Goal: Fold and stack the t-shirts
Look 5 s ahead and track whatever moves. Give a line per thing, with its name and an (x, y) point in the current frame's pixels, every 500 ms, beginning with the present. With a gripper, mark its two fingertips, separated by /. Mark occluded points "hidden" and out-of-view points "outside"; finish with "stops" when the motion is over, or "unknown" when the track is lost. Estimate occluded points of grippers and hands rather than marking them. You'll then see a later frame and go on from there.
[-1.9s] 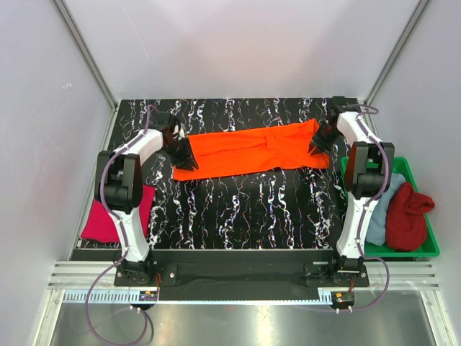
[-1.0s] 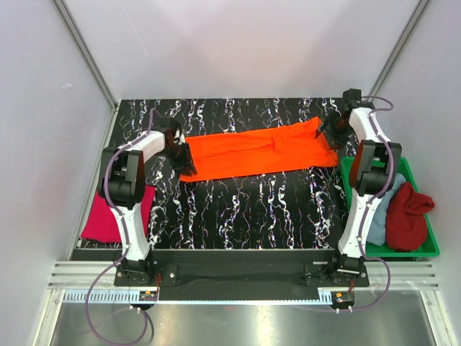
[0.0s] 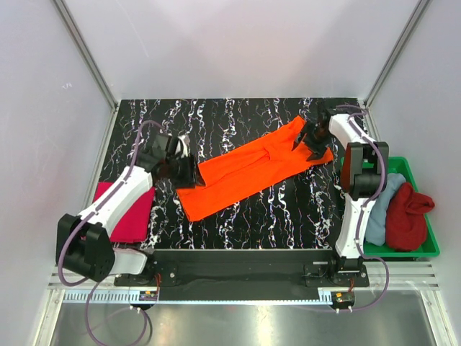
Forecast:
orange t-shirt: (252, 168) (252, 168) (252, 168) (253, 168) (253, 165) (254, 164) (260, 168) (263, 176) stops
robot's left gripper: (195, 187)/(204, 185) (182, 187)/(191, 183) (184, 190)/(194, 187) (191, 199)/(200, 195) (184, 185)/(194, 181) (193, 191)/(206, 188) (211, 211)/(223, 207) (234, 227)/(247, 225) (224, 190)/(236, 187) (221, 201)/(233, 199) (231, 178)/(241, 177)
robot's right gripper: (292, 150)/(306, 160) (264, 148)/(277, 155) (272, 142)/(287, 150) (273, 133)/(290, 140) (269, 122)/(285, 127) (277, 107)/(299, 114) (280, 121)/(303, 127) (275, 135)/(296, 139) (273, 131)/(293, 135) (287, 122)/(307, 129) (298, 121)/(314, 131)

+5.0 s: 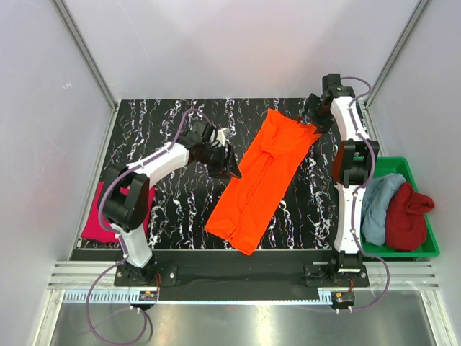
robot's left gripper: (231, 179)/(241, 177) (227, 199)/(239, 198) (230, 201)/(243, 200) (231, 199)/(244, 199) (235, 192)/(249, 191) (245, 202)/(257, 200) (250, 203)/(262, 201) (228, 216)/(240, 214) (228, 230)/(238, 226) (234, 238)/(245, 233) (236, 239)/(244, 234)
robot's right gripper: (297, 122)/(313, 132) (271, 131)/(290, 139) (267, 141)/(288, 145) (260, 133)/(280, 133) (241, 121)/(262, 121) (272, 113)/(296, 116) (277, 130)/(300, 134) (286, 198)/(305, 205) (288, 231)/(299, 239) (288, 233)/(297, 241) (290, 236)/(297, 243)

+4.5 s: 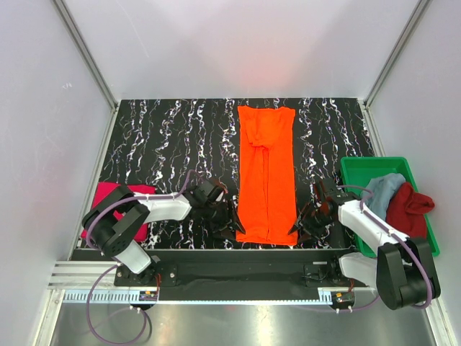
robot's left gripper: (234, 238)/(245, 233) (236, 239)/(244, 234) (238, 238)/(241, 236) (239, 237)/(239, 237) (229, 238)/(229, 238) (222, 238)/(232, 235) (213, 230)/(224, 227) (212, 226)/(224, 222) (219, 229)/(230, 225) (219, 235)/(228, 230) (222, 234)/(230, 230)
robot's right gripper: (288, 233)/(297, 241) (290, 236)/(297, 243) (291, 239)/(296, 245) (292, 240)/(295, 242) (284, 208)/(299, 218) (264, 146)/(284, 153) (250, 139)/(270, 140) (244, 133)/(264, 133) (260, 122)/(284, 123) (285, 214)/(305, 221) (284, 233)/(296, 244)

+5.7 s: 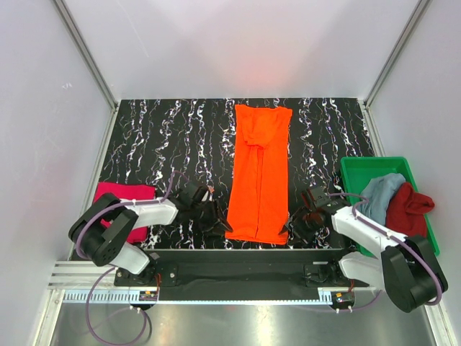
orange t-shirt: (259, 175) (259, 174) (261, 162) (261, 151) stops
robot's left gripper: (226, 234)/(232, 231) (230, 235)/(230, 235) (237, 203)/(237, 203) (237, 156)/(237, 156) (240, 148)/(240, 148) (234, 150)/(236, 148) (224, 141)/(229, 137) (242, 158)/(246, 156) (247, 149)/(251, 147) (241, 144)/(245, 141) (238, 153)/(242, 150)
robot's right gripper: (280, 233)/(288, 243) (284, 239)/(284, 239) (283, 201)/(283, 201) (284, 158)/(284, 158) (286, 148)/(286, 148) (284, 149)/(286, 150) (297, 126)/(306, 133) (280, 155)/(281, 156) (273, 152)/(274, 152) (283, 142)/(284, 145) (284, 148)/(289, 154)

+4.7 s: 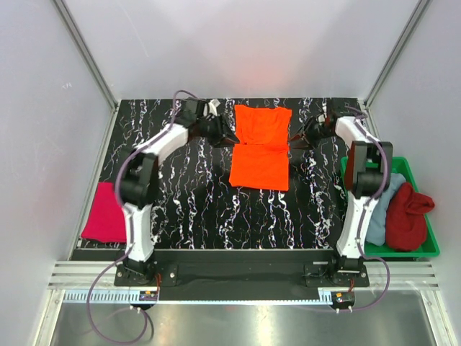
robot's left gripper: (234, 145)/(239, 142) (243, 167)/(247, 165) (238, 187)/(241, 185) (237, 179)/(241, 177) (244, 157)/(247, 154) (238, 152)/(241, 148) (233, 174)/(239, 171) (231, 201)/(237, 190) (235, 192)/(238, 185) (235, 188)/(237, 182) (235, 183)/(235, 179)
robot's right gripper: (288, 141)/(292, 147) (269, 166)/(274, 172) (273, 183)/(278, 187) (283, 171)/(287, 177) (279, 154)/(282, 159) (293, 145)/(297, 153) (293, 170)/(300, 181) (285, 193)/(292, 206) (285, 186)/(290, 197) (284, 179)/(287, 188) (284, 179)/(287, 186)

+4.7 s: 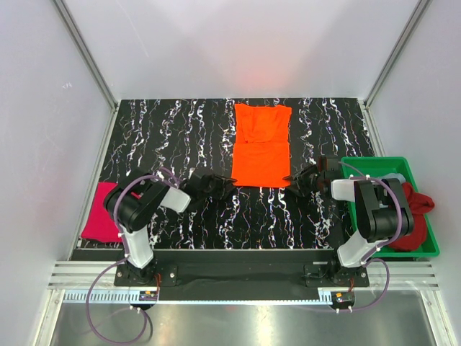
orange t-shirt: (261, 146) (261, 146) (261, 153) (260, 175) (259, 194) (262, 198) (261, 191) (261, 187) (260, 182) (260, 177) (260, 177)
robot's left gripper: (234, 186)/(235, 180) (235, 181)/(235, 181) (234, 188)/(234, 188) (229, 210)/(229, 210) (227, 230)/(227, 230) (231, 214)/(231, 214) (227, 181)/(227, 181) (231, 162)/(231, 162) (230, 156)/(230, 156) (221, 145)/(225, 141) (241, 144)/(244, 141)
robot's right gripper: (284, 179)/(287, 187) (285, 182)/(286, 185) (288, 191)/(288, 191) (288, 206)/(288, 206) (295, 230)/(295, 230) (298, 218)/(298, 218) (291, 186)/(291, 186) (290, 163)/(290, 163) (285, 159)/(285, 159) (288, 143)/(296, 151) (286, 143)/(288, 145)

